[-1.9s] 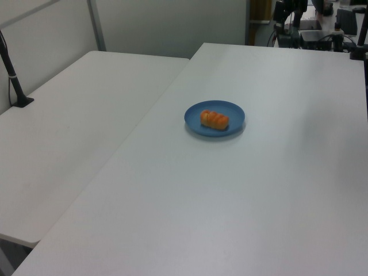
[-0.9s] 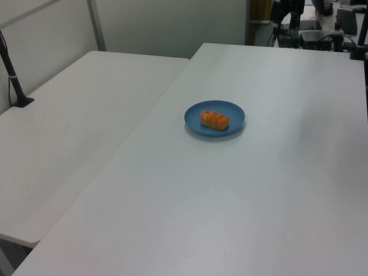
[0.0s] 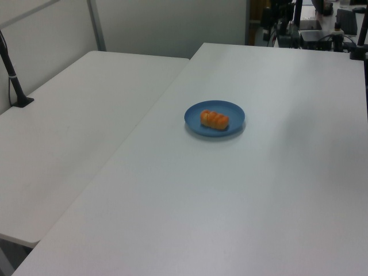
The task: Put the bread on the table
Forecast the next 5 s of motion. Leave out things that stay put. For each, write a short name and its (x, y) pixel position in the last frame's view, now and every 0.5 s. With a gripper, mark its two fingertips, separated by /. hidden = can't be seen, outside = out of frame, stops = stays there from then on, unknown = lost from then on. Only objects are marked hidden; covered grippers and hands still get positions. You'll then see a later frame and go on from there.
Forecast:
orange bread roll: (214, 120) (214, 120) (214, 120) (214, 120) (215, 120) (212, 117) (218, 87) (242, 48) (267, 23) (284, 16) (293, 16)
gripper: (280, 37)/(265, 42) (251, 59)/(236, 65) (230, 89)/(214, 96) (220, 113)/(206, 121) (218, 117)/(209, 124) (213, 119)/(211, 121) (216, 89)/(215, 90) (242, 47)/(241, 48) (267, 22)/(266, 23) (286, 14)/(284, 15) (293, 16)/(291, 17)

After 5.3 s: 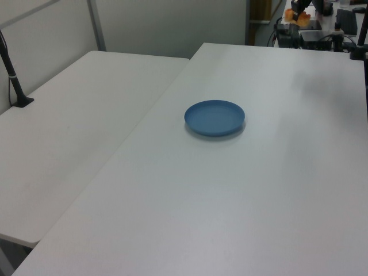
orange bread roll: (297, 18) (286, 29) (268, 49) (258, 63) (255, 68) (254, 68) (253, 70) (253, 73) stops
gripper: (297, 19)/(295, 19) (284, 32)/(283, 33) (267, 51)/(266, 52) (256, 65)/(254, 66) (254, 70)/(247, 77) (255, 68)/(245, 79) (254, 68)/(244, 79) (254, 69)/(244, 79) (259, 38)/(245, 44) (283, 21)/(269, 23) (297, 21)/(284, 23)

